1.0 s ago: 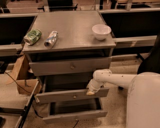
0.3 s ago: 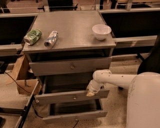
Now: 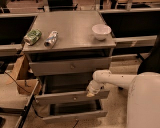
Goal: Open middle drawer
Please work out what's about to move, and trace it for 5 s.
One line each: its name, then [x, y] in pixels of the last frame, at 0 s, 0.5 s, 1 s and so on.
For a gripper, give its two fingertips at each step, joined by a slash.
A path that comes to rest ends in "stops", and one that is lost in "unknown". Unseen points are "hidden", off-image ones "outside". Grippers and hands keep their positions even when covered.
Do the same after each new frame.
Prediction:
gray drawer with metal knob: [72, 88] [73, 89] [73, 90] [73, 90] [73, 90] [73, 91] [73, 92] [73, 92] stops
robot gripper: [87, 96]/[87, 90] [87, 98]/[87, 91] [88, 102]/[87, 93] [89, 104]/[87, 91] [90, 106]/[88, 89] [89, 103]/[88, 93] [89, 103]/[89, 94] [89, 103]/[89, 95] [89, 104]/[89, 96] [89, 105]/[89, 96] [91, 110]/[90, 94]

